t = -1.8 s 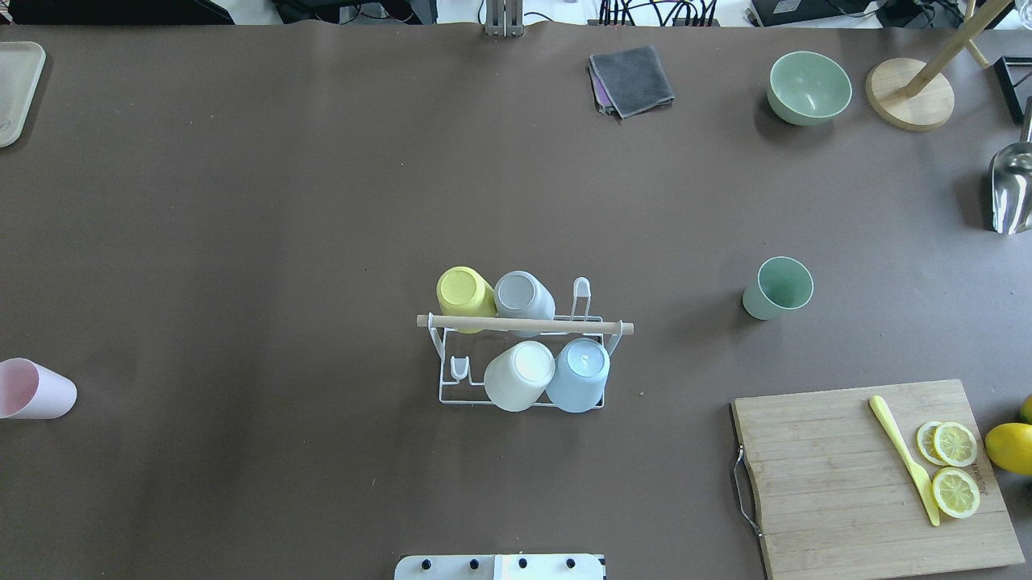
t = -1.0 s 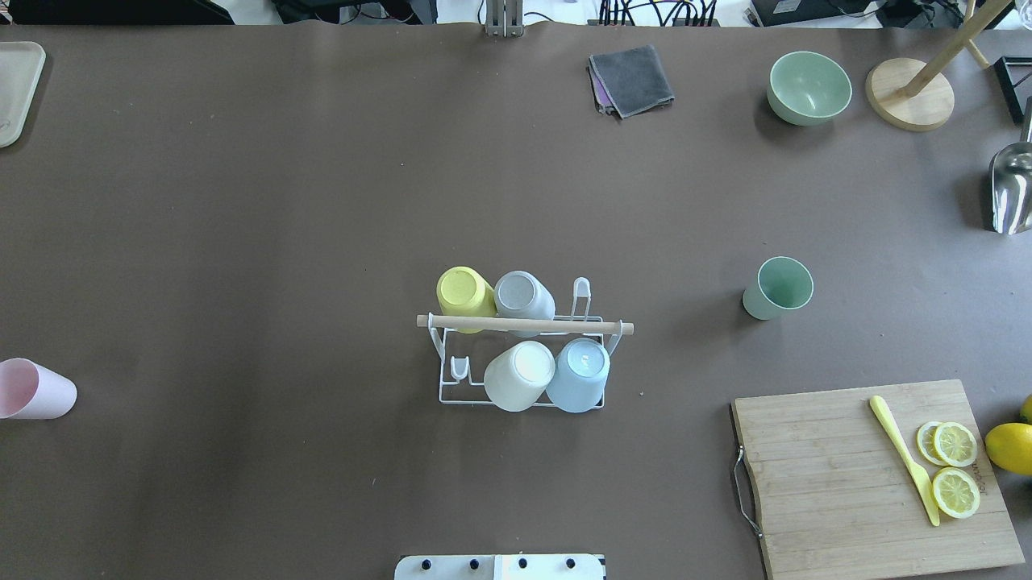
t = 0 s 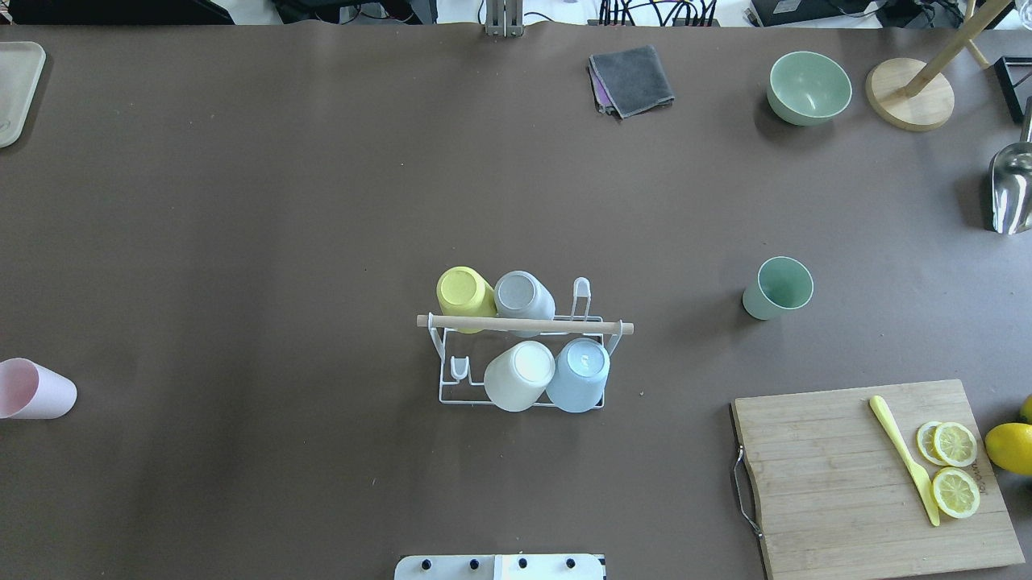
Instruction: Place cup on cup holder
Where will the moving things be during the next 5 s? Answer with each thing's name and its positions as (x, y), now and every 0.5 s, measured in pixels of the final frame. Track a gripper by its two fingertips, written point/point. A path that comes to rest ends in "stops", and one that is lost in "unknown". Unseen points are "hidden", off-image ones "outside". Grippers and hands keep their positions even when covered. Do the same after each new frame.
robot's left gripper: outside outside outside outside outside outside outside outside outside (51, 310)/(38, 376) (67, 354)/(47, 418)

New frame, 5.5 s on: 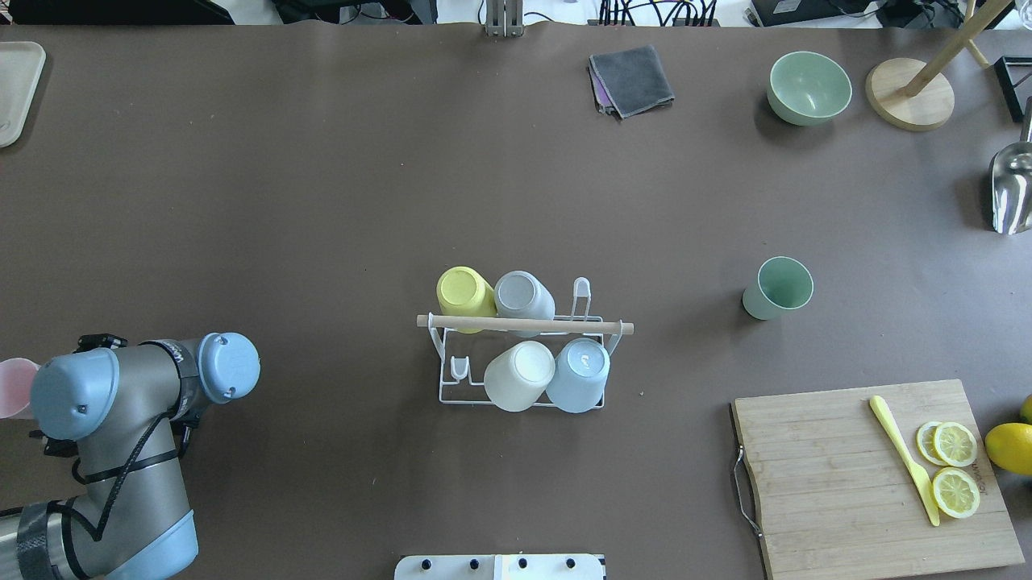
robot's left gripper: (53, 371)/(31, 436) (44, 357)/(20, 421) (40, 345)/(16, 408) (29, 349)/(5, 411) (19, 352)/outside (0, 354)/outside outside outside outside stops
robot's right gripper: outside outside (995, 196)/outside (927, 211)/(976, 183) (867, 194)/(918, 164) (802, 202)/(858, 171) (772, 245)/(826, 210) (754, 248)/(804, 213) (751, 264)/(794, 225) (738, 263)/(779, 224) (732, 280)/(770, 239)

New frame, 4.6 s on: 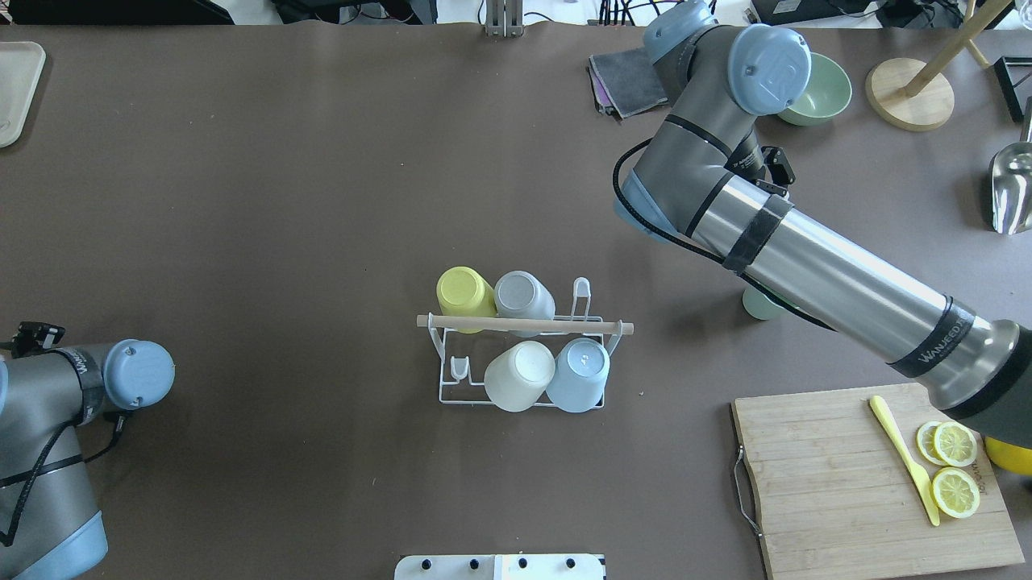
pink cup: hidden hidden hidden hidden hidden hidden hidden hidden (93, 159) (125, 132) (177, 119)
green cup: (779, 288) hidden (779, 288) (779, 288) (779, 288) (779, 288) (780, 287) (782, 285) (795, 277) (831, 259) hidden
robot's left gripper: (4, 351)/outside (1, 352)/outside outside outside outside (47, 228)/(40, 277) (48, 165)/(48, 217) (64, 138)/(73, 192) (78, 133)/(92, 187) (111, 106)/(131, 160) (174, 92)/(197, 148)
robot's right gripper: (734, 268)/(774, 229) (733, 284)/(769, 242) (737, 297)/(771, 253) (747, 299)/(778, 254) (752, 302)/(781, 256) (755, 311)/(782, 265) (757, 317)/(784, 271) (769, 313)/(792, 268) (780, 306)/(797, 271) (816, 289)/(834, 252) (816, 258)/(836, 222)

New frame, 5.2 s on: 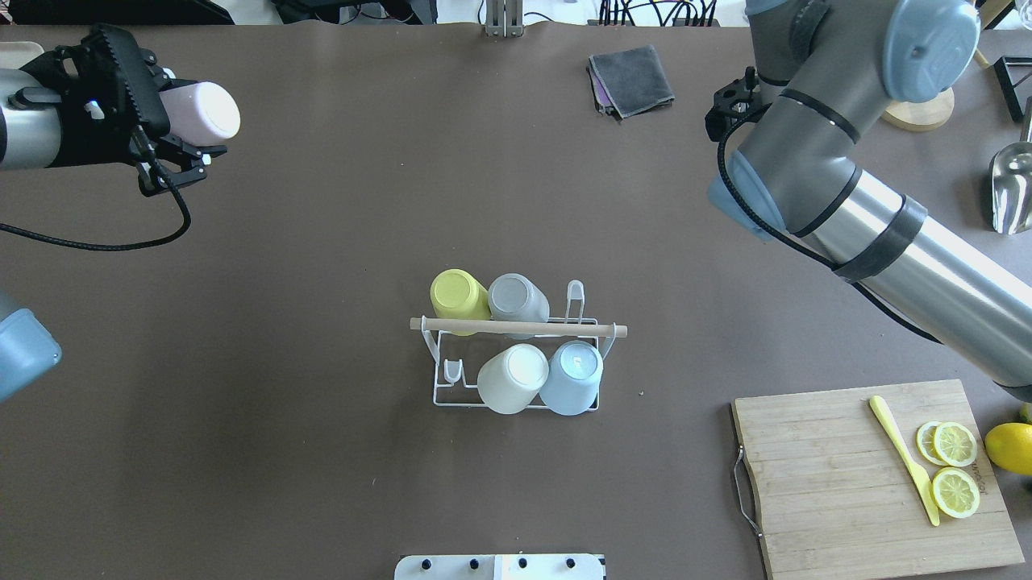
pink cup: (198, 116) (249, 170) (294, 268) (310, 327) (347, 351) (416, 369) (440, 388) (449, 388) stops
green cup: hidden (771, 167) (730, 148) (700, 135) (683, 138) (659, 156) (620, 177) (598, 188) (595, 194) (579, 230) (564, 258)
robot's left gripper: (198, 92)/(222, 149) (271, 132)/(289, 194) (334, 239)/(337, 309) (351, 305)/(349, 375) (411, 322)/(411, 385) (452, 335)/(452, 396) (472, 360)/(471, 421) (480, 357)/(480, 417) (479, 353)/(480, 412) stops
robot's right gripper: (799, 235)/(821, 200) (754, 186)/(777, 154) (707, 166)/(728, 135) (676, 148)/(694, 116) (661, 155)/(676, 124) (644, 169)/(659, 139) (600, 197)/(616, 165) (575, 195)/(591, 158) (575, 208)/(588, 166) (558, 244)/(572, 198) (540, 275)/(554, 226)

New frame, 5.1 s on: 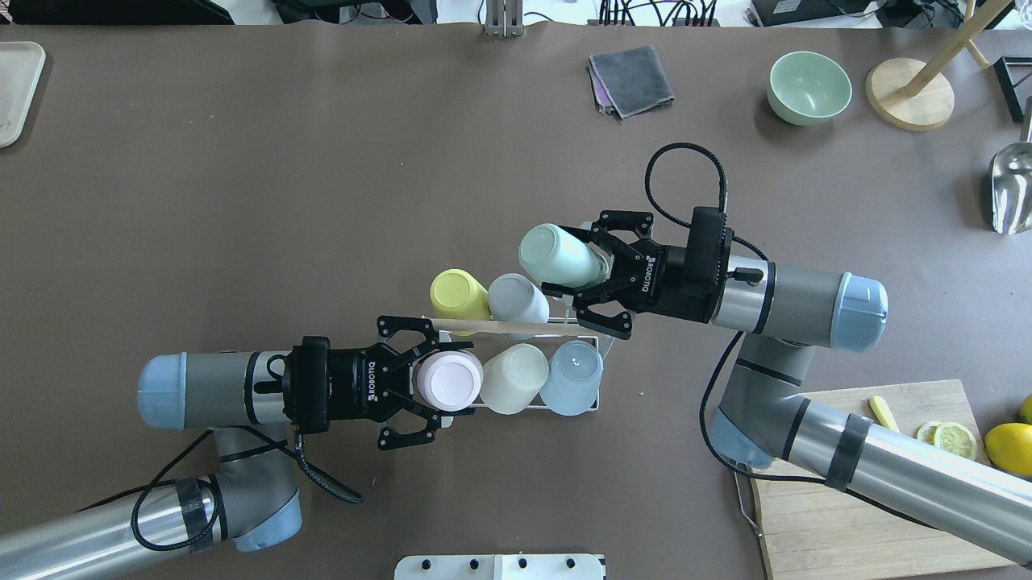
green cup: (563, 261) (571, 270) (579, 279) (585, 288) (582, 299) stops
robot's left gripper: (477, 349)/(479, 406) (478, 348)/(480, 405) (475, 339)/(478, 413) (474, 336)/(477, 414) (473, 310)/(478, 390) (462, 247)/(475, 323) (396, 179)/(419, 247) (285, 150)/(320, 208) (170, 156)/(217, 206) (112, 180)/(171, 217) outside/(55, 202)
robot's right gripper: (540, 280)/(554, 230) (542, 299)/(556, 249) (552, 303)/(565, 253) (564, 309)/(577, 259) (570, 317)/(587, 251) (582, 315)/(598, 247) (670, 302)/(680, 234) (792, 284)/(803, 222) (894, 268)/(918, 222) (985, 262)/(1030, 238) outside

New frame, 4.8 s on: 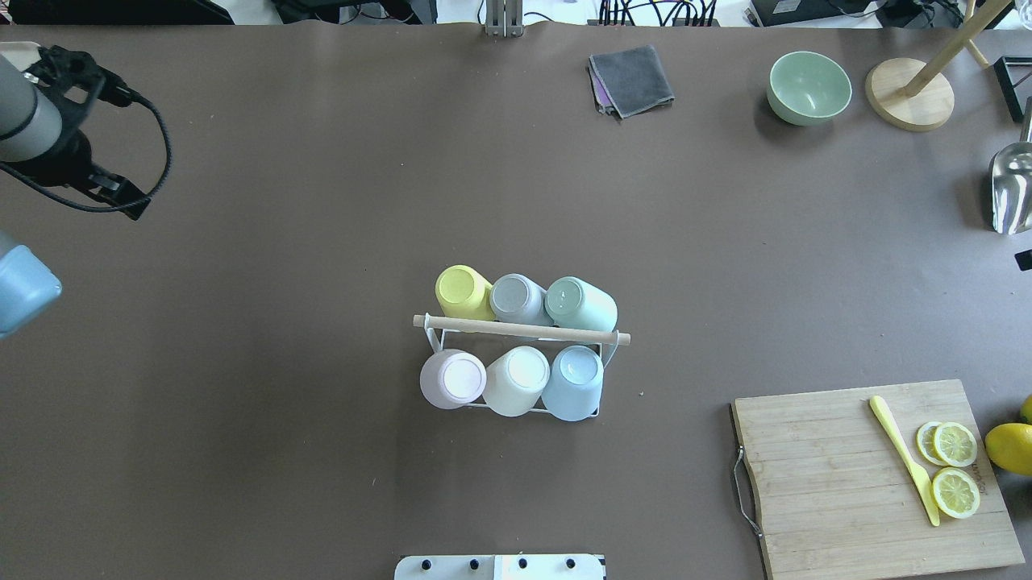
robot's left gripper: (53, 183)/(118, 211) outside outside outside outside outside outside outside stops
robot's right gripper: (1030, 265)/outside outside outside outside outside outside outside outside outside outside outside

